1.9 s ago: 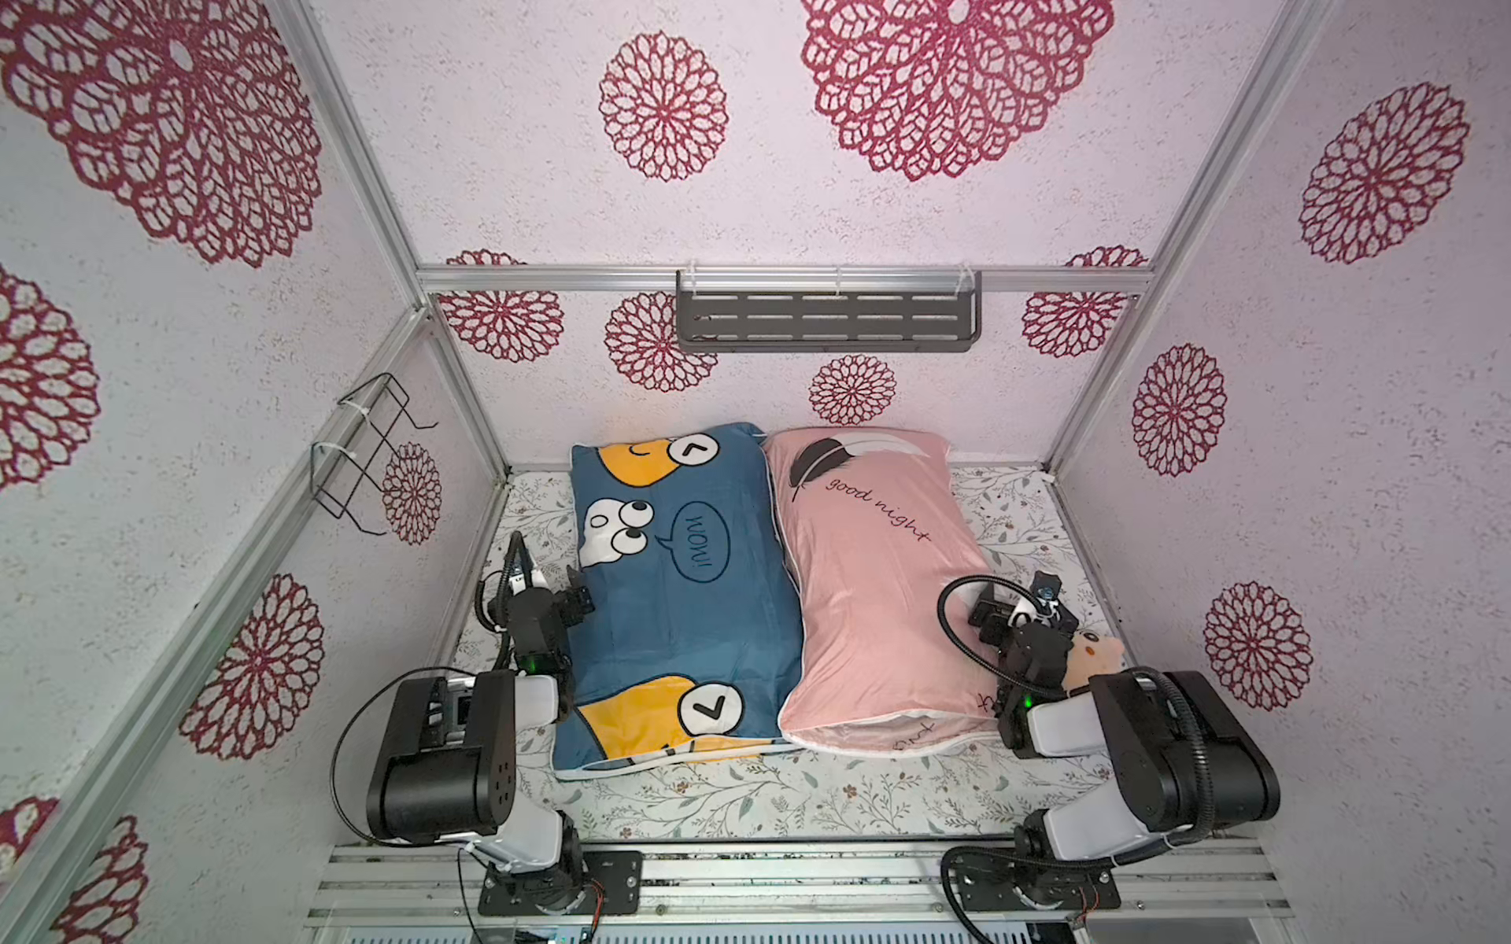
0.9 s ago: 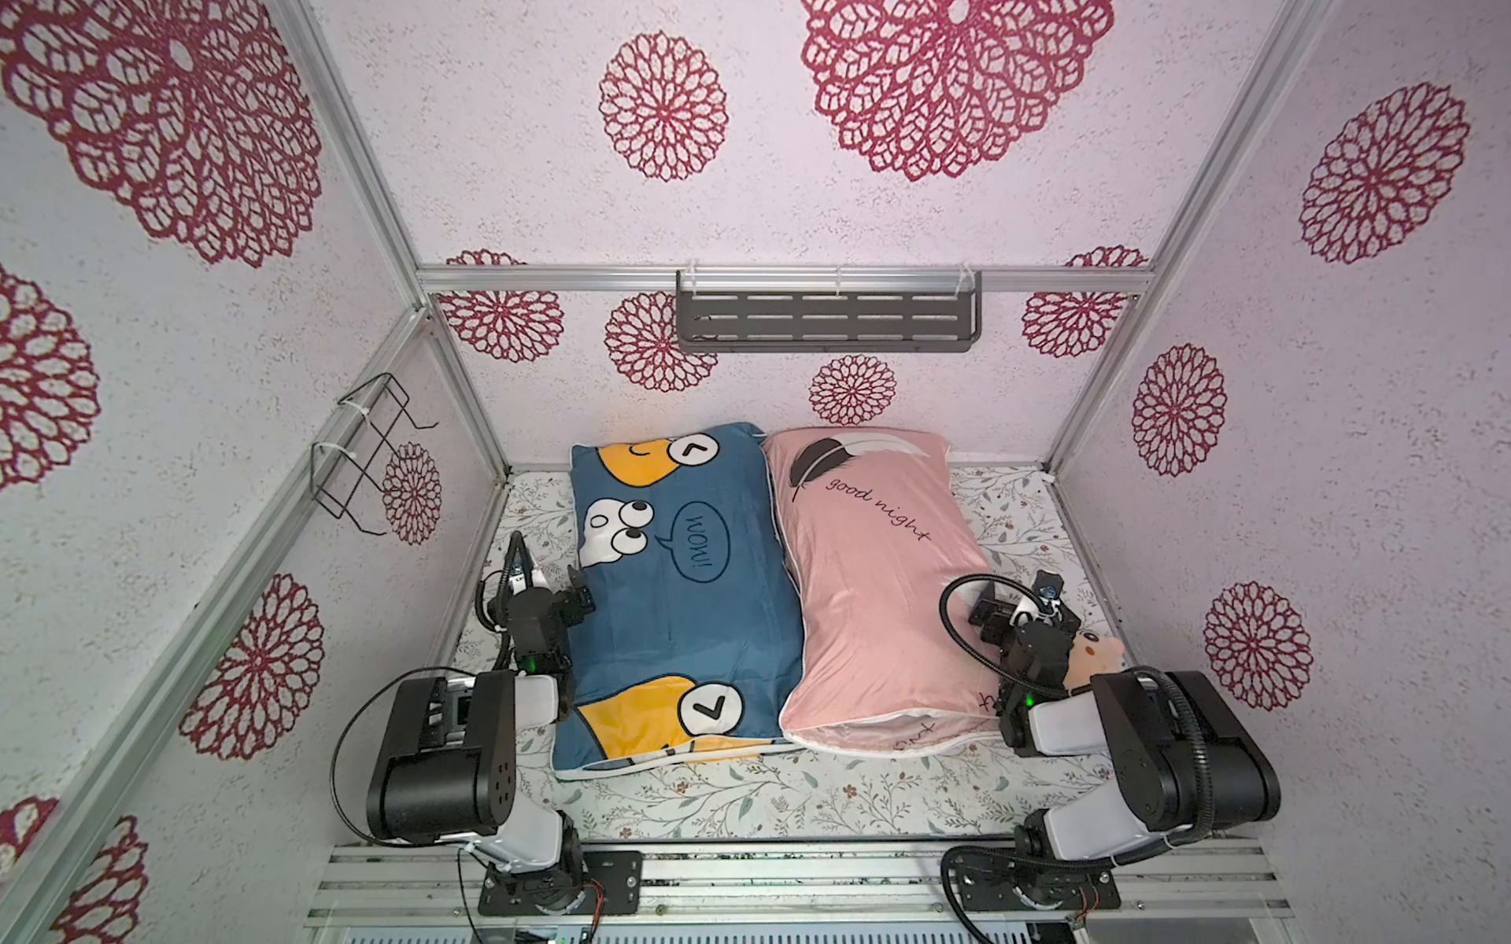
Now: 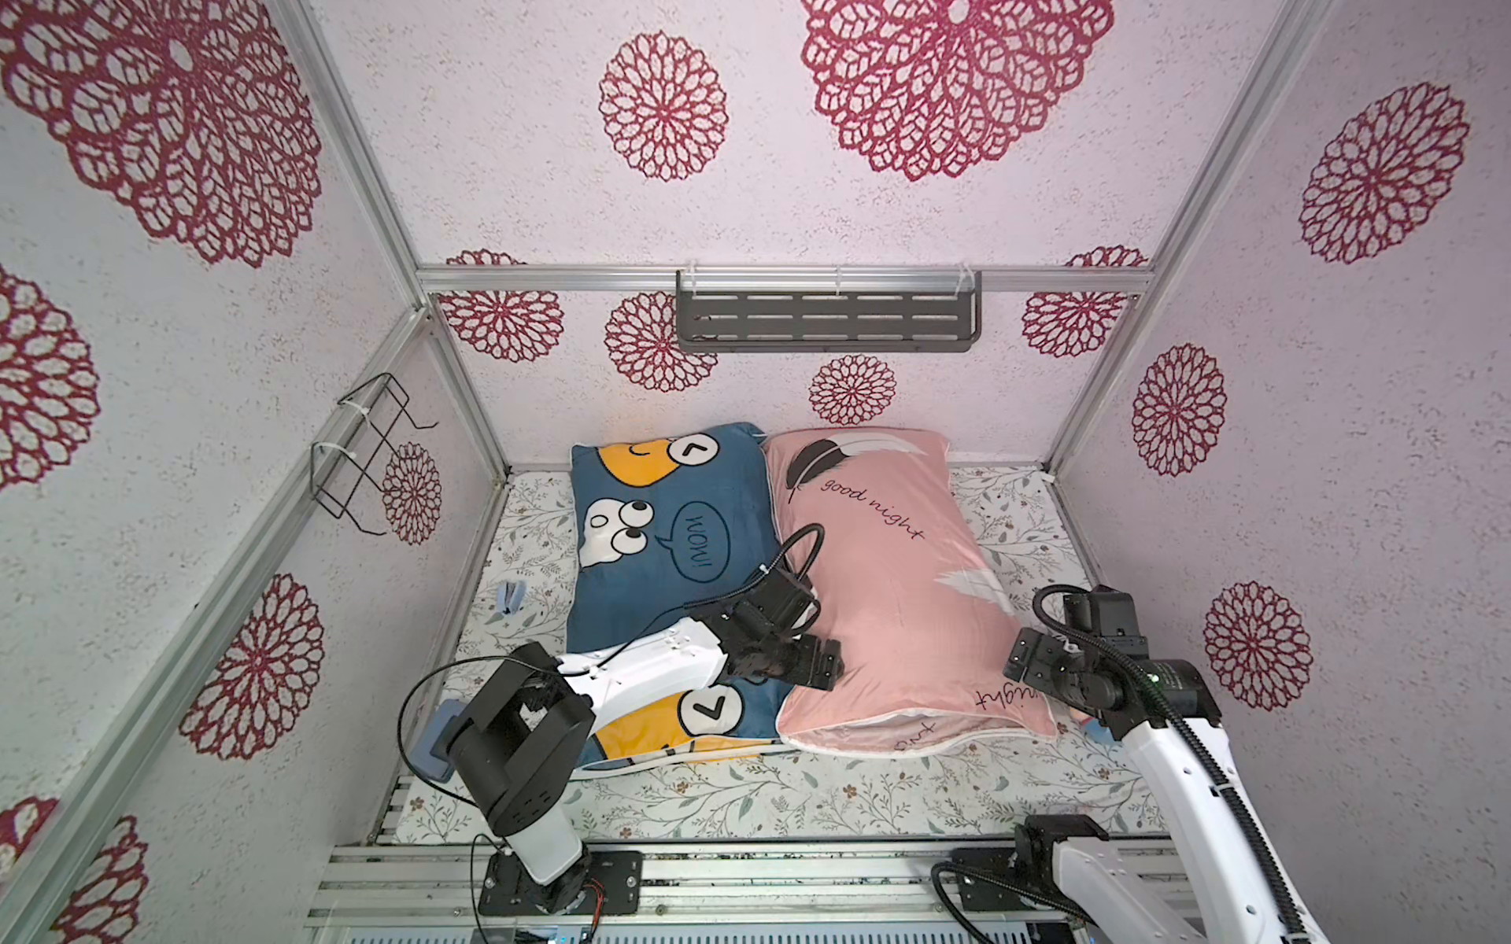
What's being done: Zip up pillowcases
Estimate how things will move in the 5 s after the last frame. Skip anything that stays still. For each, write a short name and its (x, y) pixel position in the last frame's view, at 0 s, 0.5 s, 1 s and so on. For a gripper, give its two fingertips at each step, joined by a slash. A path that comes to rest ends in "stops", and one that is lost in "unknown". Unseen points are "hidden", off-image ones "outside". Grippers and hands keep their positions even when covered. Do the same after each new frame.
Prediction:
pink pillow: (892, 592) (882, 591) (859, 586) (848, 583) stops
blue cartoon pillow: (678, 602) (672, 600) (654, 588) (645, 581) stops
robot's left gripper: (787, 659)/(842, 668) (841, 672)/(843, 672) (749, 625)/(751, 625) (752, 627)/(754, 626) (752, 627)/(755, 626) (753, 627)/(755, 626) (753, 626)/(756, 625) (684, 577)/(741, 570) (824, 626)/(858, 615) (884, 650)/(903, 637) (884, 662)/(902, 650)
robot's right gripper: (1018, 657)/(1089, 689) (988, 678)/(1053, 709) (961, 695)/(1005, 722) (938, 730)/(952, 746) (922, 730)/(930, 741) (917, 726)/(925, 735) (914, 727)/(917, 730) (931, 712)/(932, 713) (896, 688)/(898, 689) (888, 670)/(889, 671) (897, 656)/(898, 658)

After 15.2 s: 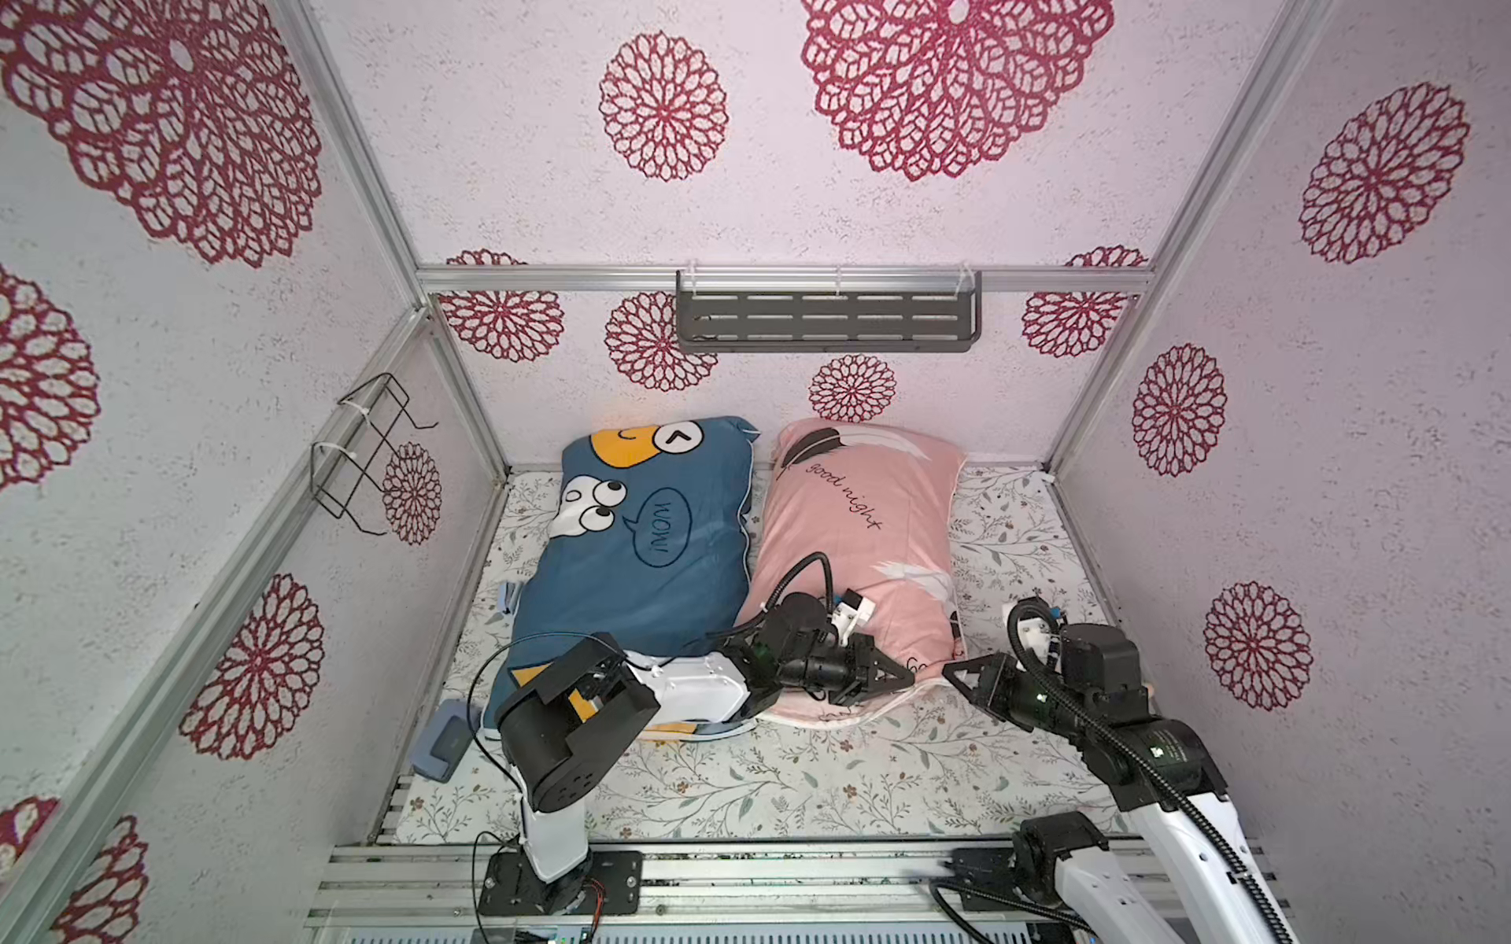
pink pillow: (852, 573) (857, 571) (868, 562) (883, 550) (889, 544) (892, 543) (899, 555) (912, 574) (916, 576) stops
blue cartoon pillow: (637, 583) (637, 583) (637, 583) (637, 583) (637, 583) (637, 583) (637, 583) (637, 583) (637, 583) (652, 580) (690, 573)
robot's left gripper: (911, 681)/(912, 680) (884, 678)/(885, 678) (864, 674)/(865, 674) (851, 684)/(852, 684) (837, 696)/(838, 696) (822, 713)/(823, 713) (823, 704)/(833, 705) (804, 665)/(844, 668) (580, 654)/(641, 632) (520, 661)/(572, 625) (639, 646)/(688, 619)
robot's right gripper: (945, 670)/(947, 671) (957, 652)/(959, 653) (982, 608)/(984, 609) (1008, 568)/(1010, 569) (1030, 546)/(1033, 547) (1043, 539)/(1046, 540) (1048, 568)/(1051, 569) (1045, 624)/(1106, 657) (976, 601)/(1038, 619) (886, 655)/(931, 660) (859, 633)/(896, 640)

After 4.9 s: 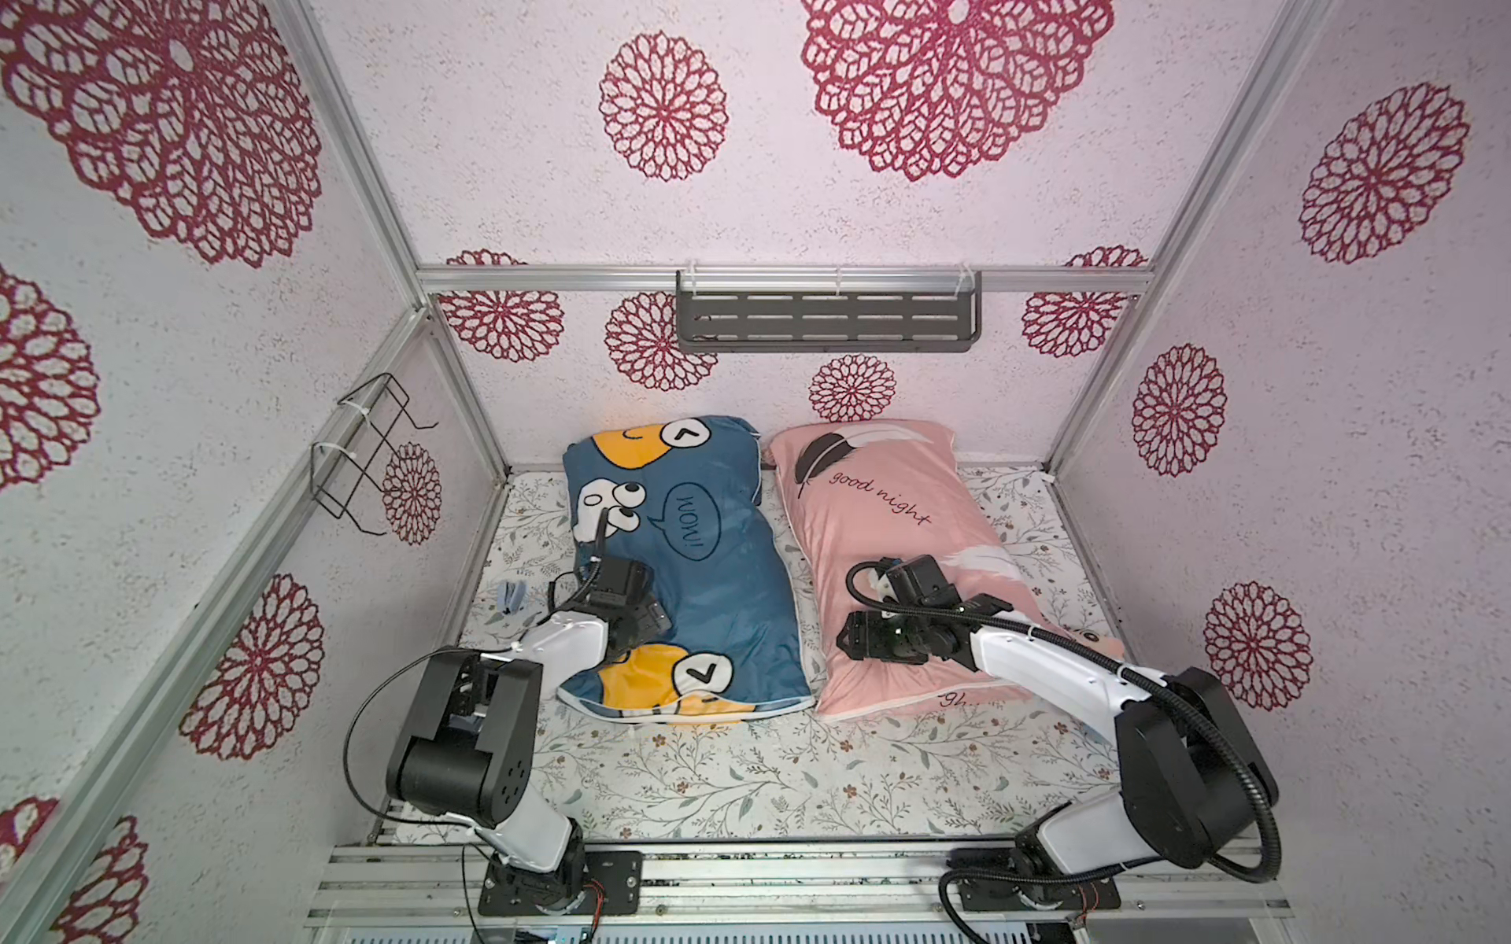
pink pillow: (921, 576) (949, 573) stops
blue cartoon pillow: (682, 573) (722, 571) stops
robot's left gripper: (609, 648)/(657, 619) (672, 644)/(729, 627) (623, 729)/(667, 695) (666, 744)/(696, 722) (668, 760)/(700, 734) (683, 752)/(689, 746) (693, 756)/(705, 746) (691, 732)/(693, 731) (686, 720)/(688, 719) (691, 706)/(693, 705) (693, 704)/(695, 703)
robot's right gripper: (841, 641)/(880, 645) (896, 618)/(942, 628) (873, 637)/(919, 641) (860, 648)/(904, 652) (848, 653)/(891, 656) (811, 673)/(849, 671) (766, 684)/(796, 683) (727, 712)/(745, 708) (705, 725)/(713, 723) stops

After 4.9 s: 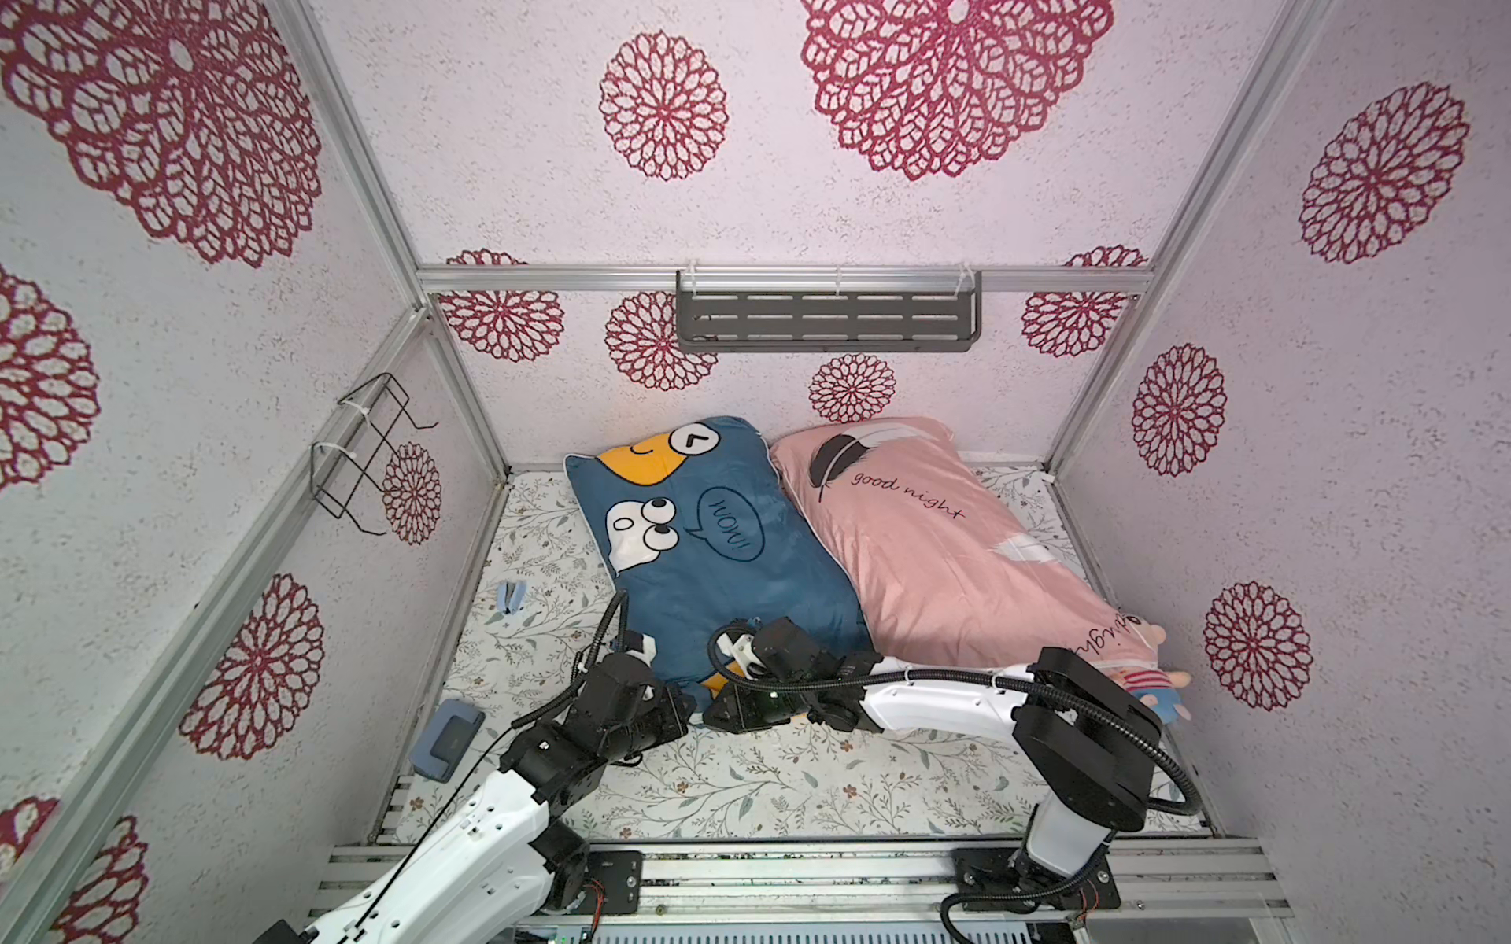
robot's left gripper: (693, 705)/(695, 704) (696, 701)/(698, 700) (699, 701)/(701, 701) (710, 692)/(712, 692) (722, 683)/(725, 683) (724, 681)/(726, 681) (737, 682)/(739, 682) (738, 683)/(740, 683) (740, 678)/(742, 679) (722, 685)/(724, 685) (716, 680)/(718, 680)
robot's right gripper: (704, 717)/(714, 716) (696, 713)/(710, 712) (705, 710)/(716, 711) (723, 702)/(733, 703) (720, 702)/(728, 704) (743, 697)/(750, 700) (743, 698)/(749, 700) (737, 693)/(745, 696) (757, 693)/(764, 694) (751, 687)/(757, 691) (735, 693)/(740, 697)

